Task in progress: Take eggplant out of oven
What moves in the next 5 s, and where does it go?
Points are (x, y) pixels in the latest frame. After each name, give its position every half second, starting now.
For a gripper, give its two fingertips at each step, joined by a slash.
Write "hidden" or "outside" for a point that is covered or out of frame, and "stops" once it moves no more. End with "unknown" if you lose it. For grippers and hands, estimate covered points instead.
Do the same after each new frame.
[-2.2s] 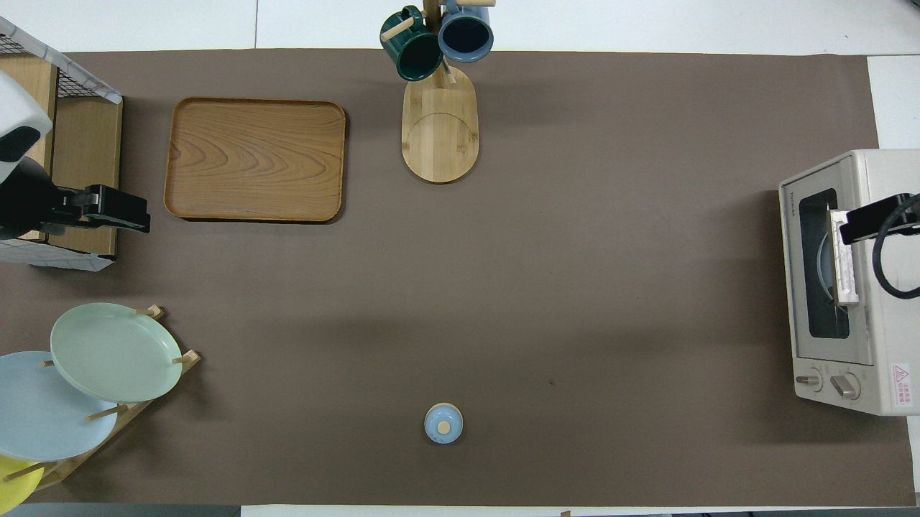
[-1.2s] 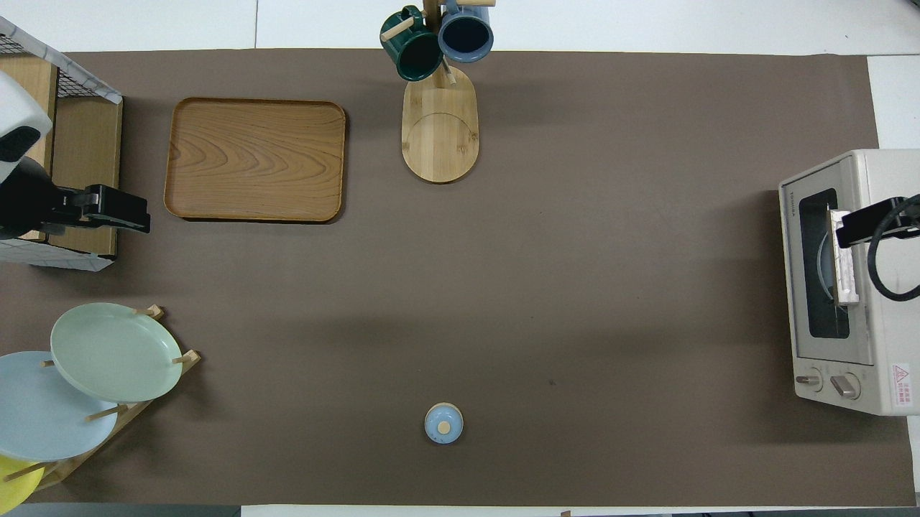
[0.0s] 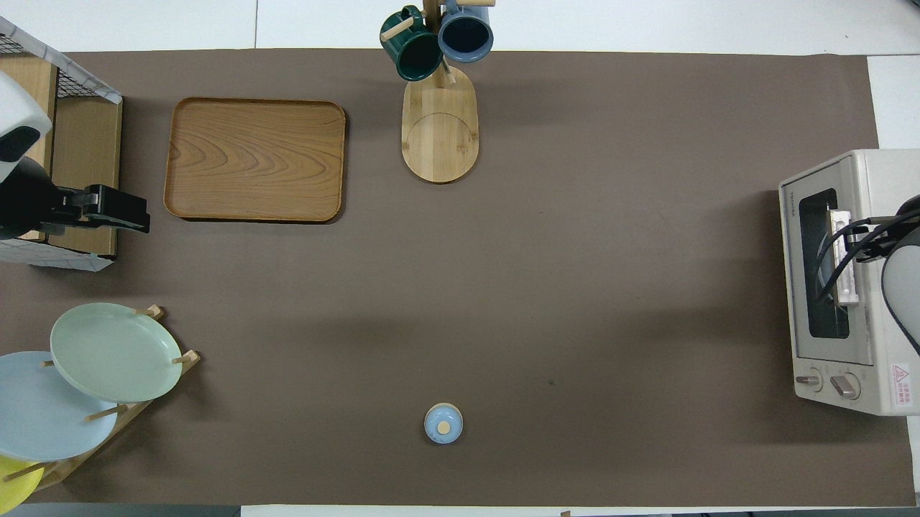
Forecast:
toaster oven door: (825, 261) (825, 261) (818, 261) (789, 264) (761, 266) (748, 268) stops
robot's right gripper: (860, 254)/(860, 254) (844, 264)/(843, 264) (832, 267)/(832, 267) (761, 269)/(760, 269) (711, 267)/(711, 267) (691, 268)/(691, 268) (685, 269)/(684, 269) (671, 260)/(670, 260) (736, 247)/(704, 245) (782, 262)/(751, 256) (768, 258)/(745, 254)

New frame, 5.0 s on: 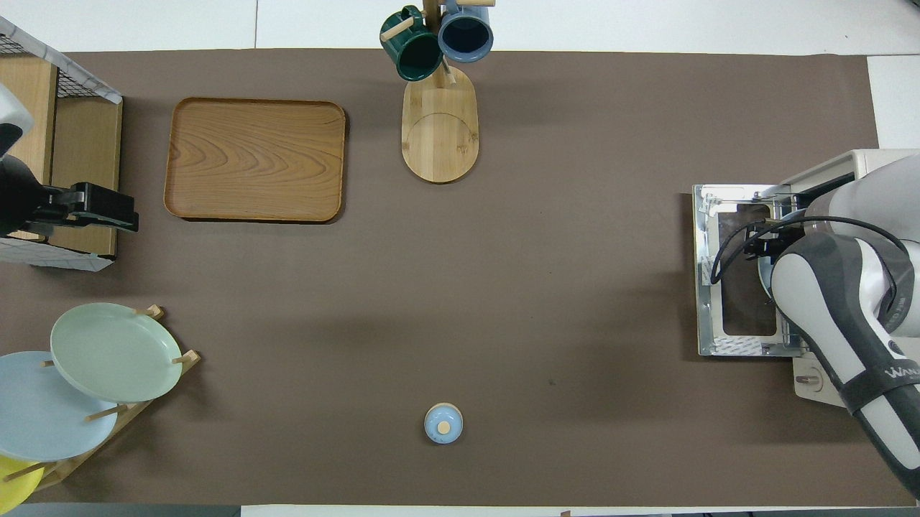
light blue plate: (814, 264) (815, 264) (821, 261) hidden hidden (518, 276) (457, 289) (453, 294) stops
dark purple eggplant: hidden hidden hidden hidden hidden (536, 279) (471, 292) (456, 296) (446, 297) (455, 303) (453, 301)
robot's left gripper: (127, 220)/(46, 224) (127, 220)/(46, 224) (127, 220)/(46, 224) (127, 220)/(46, 224) (127, 220)/(46, 224) (127, 220)/(46, 224) (127, 219)/(46, 224) (126, 219)/(45, 224) (122, 212)/(41, 217) (136, 203)/(57, 208) (263, 222)/(191, 212)
robot's right gripper: (769, 258)/(745, 254) (761, 261)/(743, 259) (761, 266)/(758, 266) (676, 258)/(675, 258) (557, 266)/(555, 266) (421, 281)/(420, 281) (404, 287)/(402, 287) (399, 291)/(396, 291) (420, 277)/(397, 277) (557, 240)/(556, 240) (644, 258)/(644, 258)

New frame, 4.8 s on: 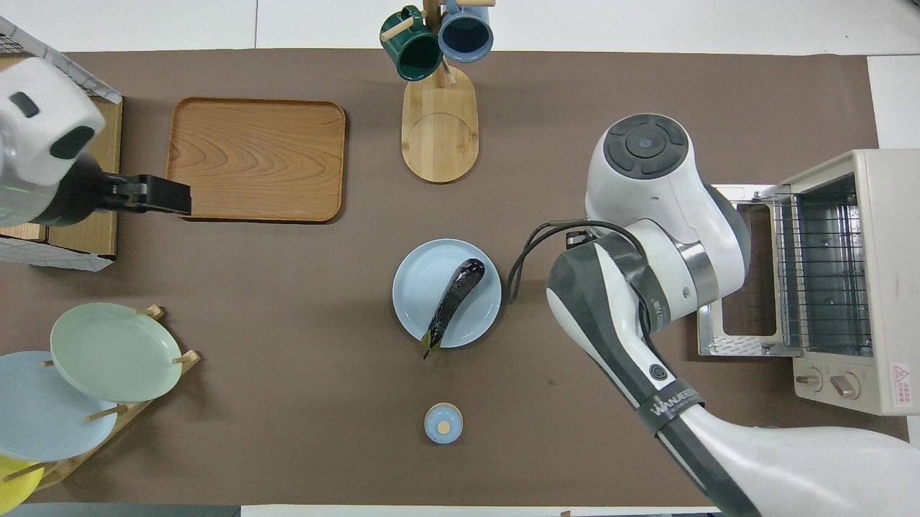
toaster oven door: (743, 270) (743, 270) (743, 270) (744, 270) (753, 268) (787, 264) (809, 262) (820, 261) stops
dark purple eggplant: (454, 302) (451, 301) (451, 300) hidden hidden (451, 300) (447, 289) (376, 218) (308, 157) (283, 144) (282, 150)
robot's left gripper: (182, 202)/(105, 201) (339, 242)/(274, 230) (442, 277)/(387, 266) (468, 293)/(417, 282) (475, 294)/(426, 284) (473, 292)/(433, 284) (455, 274)/(437, 271) (387, 199)/(367, 200) (304, 143)/(285, 146) (280, 132)/(262, 133) (289, 145)/(271, 145)
robot's right gripper: (601, 259)/(601, 259) (663, 267)/(663, 267) (683, 269)/(683, 269) (686, 272)/(686, 272) (713, 258)/(712, 258) (771, 248)/(771, 248) (819, 257)/(818, 257) (857, 246)/(856, 246) (863, 247)/(844, 248) (882, 251)/(807, 258) (893, 253)/(815, 259)

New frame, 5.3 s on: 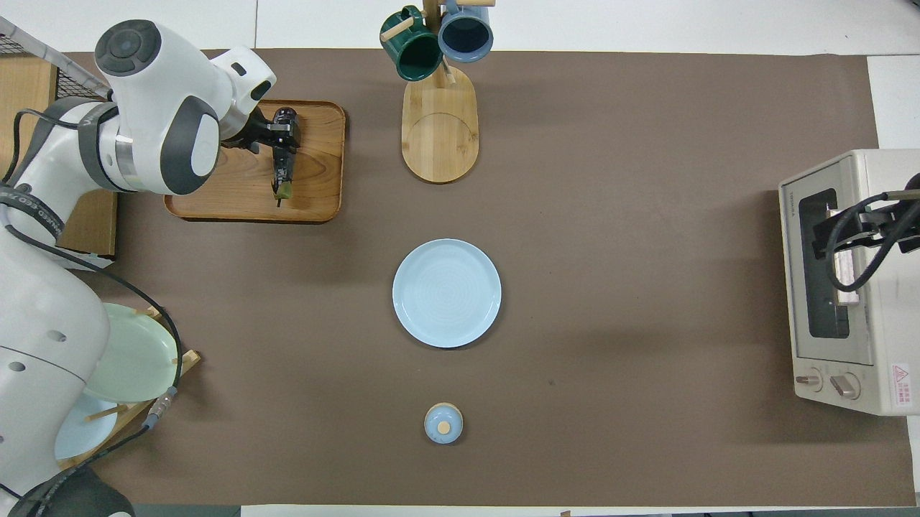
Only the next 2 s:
robot's left gripper: (288, 144)/(257, 145) (229, 123)/(170, 126) (160, 159)/(84, 163) (160, 237)/(81, 240) (168, 233)/(91, 238)
robot's right gripper: (897, 244)/(819, 250) (903, 245)/(824, 250) (917, 246)/(835, 248) stops

